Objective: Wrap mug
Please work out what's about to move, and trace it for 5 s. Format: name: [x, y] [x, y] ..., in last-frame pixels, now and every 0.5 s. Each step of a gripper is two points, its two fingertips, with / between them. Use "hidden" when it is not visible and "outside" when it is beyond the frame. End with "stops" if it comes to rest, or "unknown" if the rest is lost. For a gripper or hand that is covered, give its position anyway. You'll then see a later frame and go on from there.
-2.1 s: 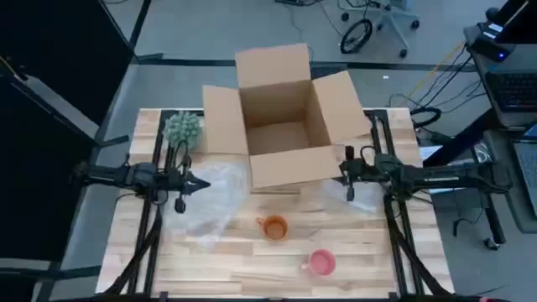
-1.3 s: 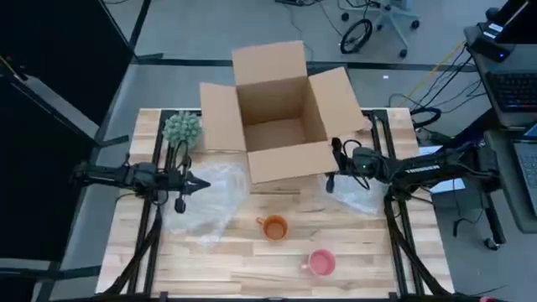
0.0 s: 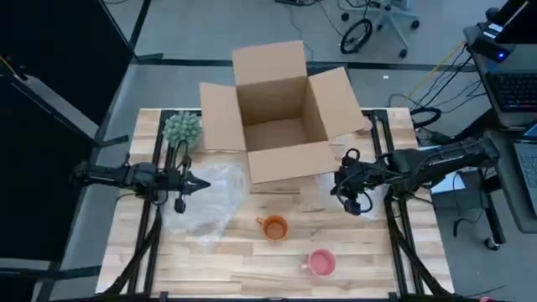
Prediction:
left gripper: [211, 185]/[211, 185] [207, 172]/[207, 172] [222, 185]/[222, 183] [248, 210]/[247, 208] [259, 218]/[259, 216] [262, 220]/[262, 218] stops
right gripper: [332, 181]/[331, 193] [338, 179]/[337, 194] [337, 190]/[336, 204] [333, 207]/[333, 220] [312, 210]/[310, 223] [316, 212]/[313, 225] [341, 210]/[342, 224] [347, 211]/[348, 214] [351, 212]/[352, 215] [348, 205]/[349, 209] [342, 195]/[342, 199]

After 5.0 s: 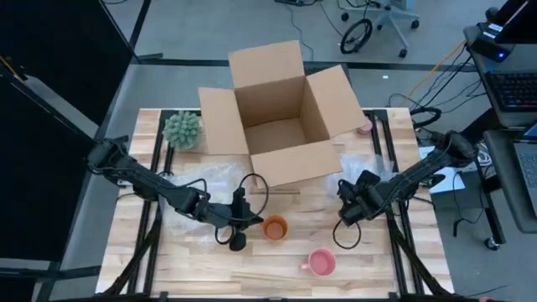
bubble wrap sheet: [359, 185] [351, 194] [349, 206] [352, 220] [354, 220] [355, 224] [351, 226] stops
right gripper: [341, 195]/[342, 198] [343, 206]/[344, 210] [353, 209]/[354, 212] [369, 205]/[370, 208] [360, 210]/[361, 213] [354, 217]/[354, 219] [346, 219]/[347, 223] [348, 219]/[350, 223] [349, 207]/[345, 221] [348, 194]/[341, 211] [347, 184]/[341, 199]

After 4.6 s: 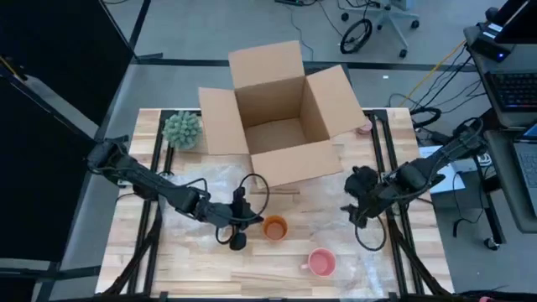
bubble wrap sheet: [348, 228] [348, 226] [347, 224] [347, 221] stops
left gripper: [264, 220]/[264, 218] [264, 219]/[264, 217] [264, 218]/[264, 217] [266, 215]/[266, 213] [267, 206]/[267, 204] [264, 187]/[263, 185] [261, 174]/[259, 173] [259, 174]/[257, 173] [257, 176]/[255, 174] [255, 182]/[254, 180] [256, 188]/[256, 186]
right gripper: [348, 191]/[340, 209] [347, 182]/[341, 196] [346, 174]/[343, 183] [343, 174]/[339, 183] [338, 172]/[331, 180] [328, 168]/[321, 176] [321, 164]/[315, 174] [320, 163]/[315, 174] [322, 167]/[318, 179] [334, 190]/[333, 209] [331, 226]/[330, 241]

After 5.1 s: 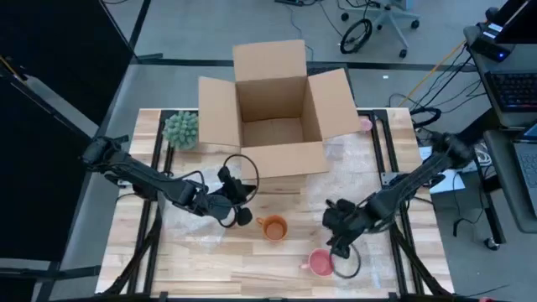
pink mug: [321, 263] [319, 263] [321, 262] [322, 251] [344, 211] [345, 203] stops
right gripper: [329, 230]/[328, 244] [324, 239]/[321, 251] [320, 249]/[318, 259] [321, 241]/[319, 247] [341, 202]/[340, 209] [342, 195]/[341, 202] [342, 190]/[339, 202] [349, 183]/[348, 199] [343, 200]/[343, 216] [343, 228]/[345, 246] [347, 265]/[351, 283]

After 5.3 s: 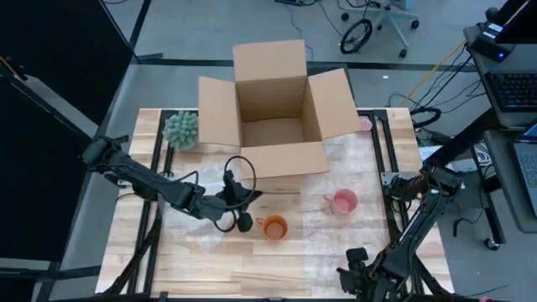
bubble wrap sheet: [345, 219] [345, 219] [345, 215] [343, 205] [342, 190] [342, 186] [342, 186] [341, 187] [341, 188] [340, 190] [333, 204]
pink mug: [344, 201] [344, 201] [344, 201] [344, 201] [344, 201] [344, 201] [344, 201] [344, 202] [343, 204] [343, 205] [344, 226]
left gripper: [263, 194]/[262, 192] [263, 194]/[263, 192] [264, 194]/[263, 193] [265, 193]/[264, 191] [265, 193]/[264, 192] [265, 195]/[264, 194] [265, 196]/[264, 195] [265, 199]/[264, 197] [264, 201]/[264, 199] [263, 203]/[263, 201] [274, 216]/[274, 214]
right gripper: [346, 279]/[352, 296] [342, 284]/[350, 298] [348, 281]/[350, 284] [347, 245]/[349, 249] [340, 214]/[341, 218] [338, 202]/[340, 206] [347, 194]/[343, 209] [344, 195]/[341, 210] [341, 196]/[338, 211] [339, 197]/[336, 211] [341, 222]/[339, 232]

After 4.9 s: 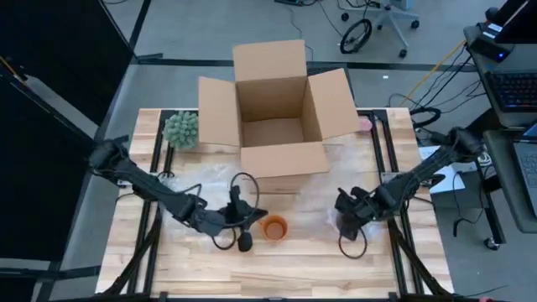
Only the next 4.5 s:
bubble wrap sheet: [336, 201] [325, 213] [322, 215] [322, 215] [322, 215] [322, 216] [322, 216] [323, 216] [325, 219] [328, 224]
pink mug: [346, 222] [339, 242] stops
left gripper: [268, 213]/[268, 211] [297, 226]/[297, 225] [302, 209]/[300, 206] [306, 188]/[303, 179] [306, 188]/[304, 174] [304, 192]/[304, 176] [305, 190]/[305, 182] [314, 190]/[314, 188] [322, 207]/[322, 205] [327, 232]/[327, 230]
right gripper: [342, 218]/[340, 228] [336, 238]/[336, 249] stops

